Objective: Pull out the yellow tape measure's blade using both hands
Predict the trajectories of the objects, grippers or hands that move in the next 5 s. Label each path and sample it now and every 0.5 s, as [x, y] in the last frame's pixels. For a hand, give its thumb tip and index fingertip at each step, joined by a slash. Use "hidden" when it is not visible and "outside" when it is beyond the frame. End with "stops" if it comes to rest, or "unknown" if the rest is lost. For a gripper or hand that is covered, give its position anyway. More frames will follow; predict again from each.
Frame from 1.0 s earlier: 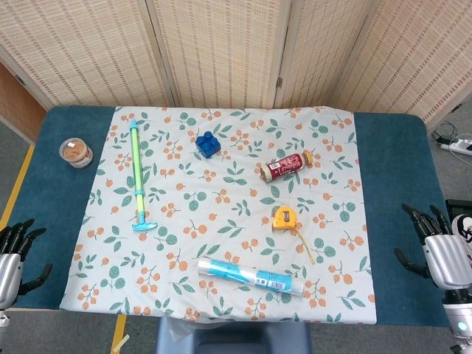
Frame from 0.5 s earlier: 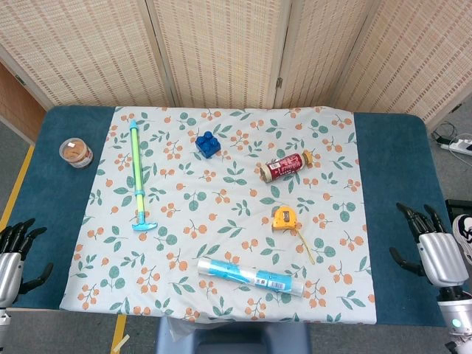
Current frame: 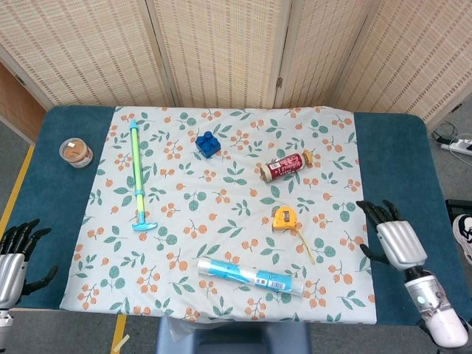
yellow tape measure: [285, 219] [285, 219] [285, 219] [285, 219] [279, 218] [257, 217] [233, 215] [222, 218] [218, 221] [216, 224] [215, 226]
left hand: [56, 266]/[50, 230] [55, 268]/[48, 232] [53, 268]/[46, 232] [52, 268]/[45, 231] [76, 246]/[68, 210] [142, 231]/[143, 189] [188, 230]/[195, 187] [207, 233]/[215, 190] [212, 233]/[220, 189] [211, 233]/[219, 189] [209, 232]/[215, 188]
right hand: [361, 245]/[357, 202] [313, 237]/[299, 201] [296, 233]/[281, 199] [288, 232]/[275, 202] [280, 230]/[271, 204] [256, 230]/[251, 203] [231, 229]/[229, 200] [220, 231]/[217, 202] [216, 233]/[213, 206] [214, 236]/[211, 209] [212, 239]/[209, 212]

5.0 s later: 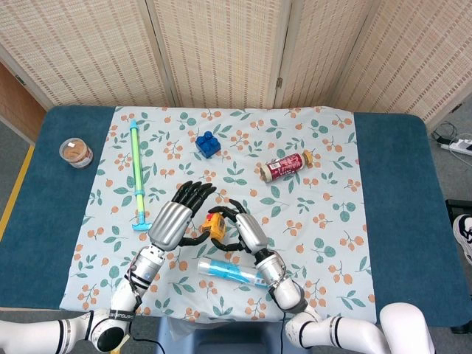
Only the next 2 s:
yellow tape measure: [215, 226] [215, 225] [217, 223] [227, 221] [257, 216]
left hand: [209, 232]/[215, 188] [197, 218]/[210, 195] [195, 217]/[203, 215] [180, 209]/[187, 209] [142, 195]/[150, 193]
right hand: [212, 239]/[209, 212] [213, 237]/[209, 210] [215, 236]/[211, 209] [226, 234]/[222, 206] [256, 229]/[253, 201]

